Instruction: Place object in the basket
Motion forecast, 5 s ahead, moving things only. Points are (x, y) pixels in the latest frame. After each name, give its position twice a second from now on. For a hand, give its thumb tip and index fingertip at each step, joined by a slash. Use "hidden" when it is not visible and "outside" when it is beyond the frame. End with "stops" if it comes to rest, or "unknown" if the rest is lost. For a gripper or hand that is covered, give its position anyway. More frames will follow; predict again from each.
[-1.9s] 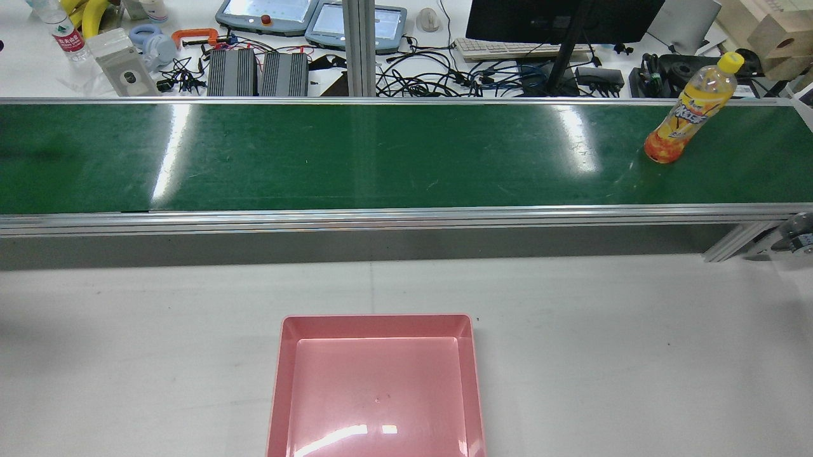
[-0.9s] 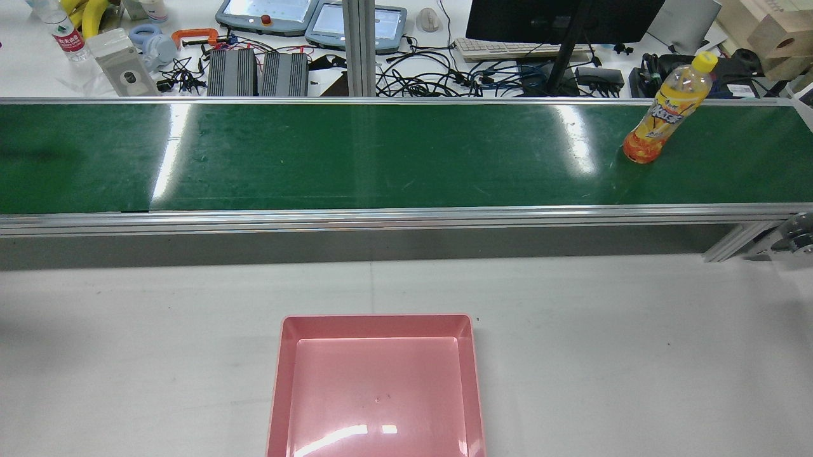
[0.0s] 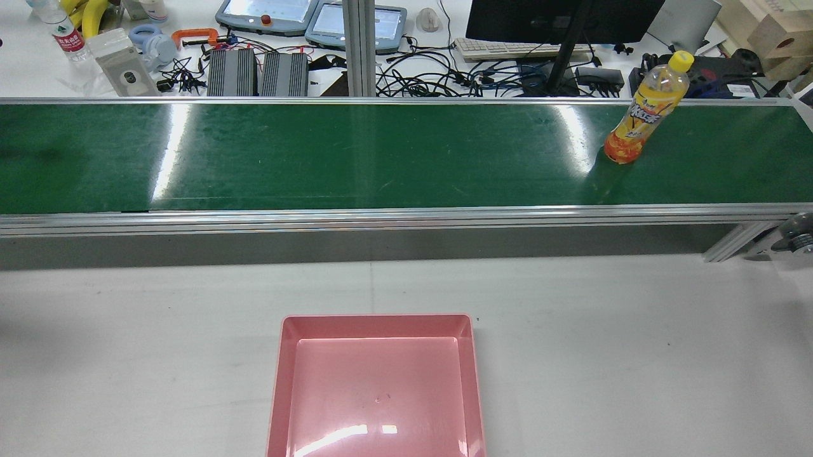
yellow-capped orange juice bottle: (648, 108) (636, 108) (625, 107) (612, 107) (600, 107) (588, 107) (576, 107) (564, 107) (551, 107) (539, 107) (527, 106)

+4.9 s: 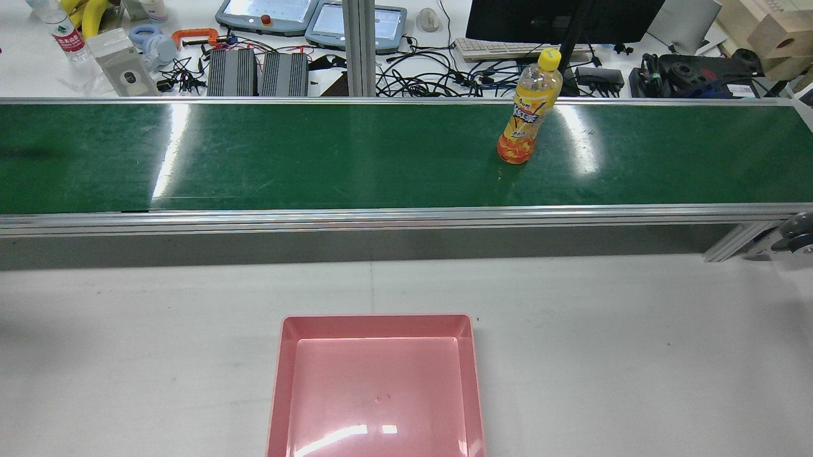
yellow-capped orange juice bottle: (530, 107) (518, 106) (505, 105) (493, 105) (480, 105) (467, 105) (453, 105) (440, 105) (427, 105) (414, 105) (401, 105)

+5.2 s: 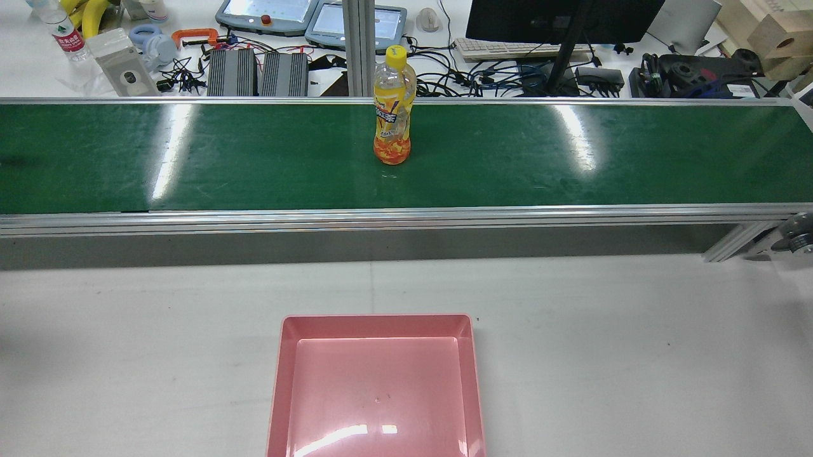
yellow-capped orange juice bottle: (394, 104) (380, 104) (366, 104) (352, 104) (338, 104) (324, 104) (310, 104) (296, 104) (282, 104) (268, 104) (254, 104)
five-fingered robot hand: outside outside outside outside outside outside outside (76, 86)/(79, 1) (119, 82)/(116, 0) (139, 90)/(130, 1) (161, 104)/(147, 6)

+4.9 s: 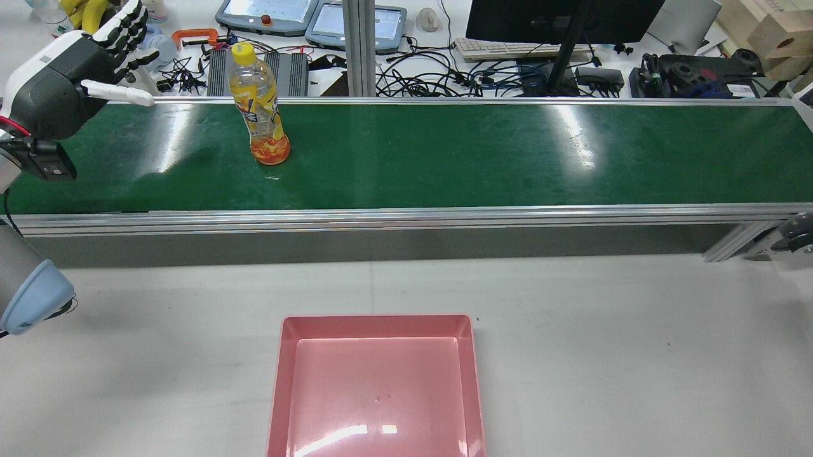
yellow-capped orange juice bottle: (258, 104) (244, 104) (229, 104) (218, 104) (208, 104) (210, 109) (235, 110) (302, 210) (385, 321) (442, 345) (446, 334)
five-fingered robot hand: (151, 100)/(138, 1) (189, 117)/(174, 19) (221, 118)/(210, 27) (225, 116)/(215, 28) (232, 103)/(243, 65) (238, 105)/(241, 76) (268, 109)/(277, 76) (337, 219)/(351, 167) (422, 341)/(434, 272) (461, 395)/(489, 274) (442, 424)/(486, 264)

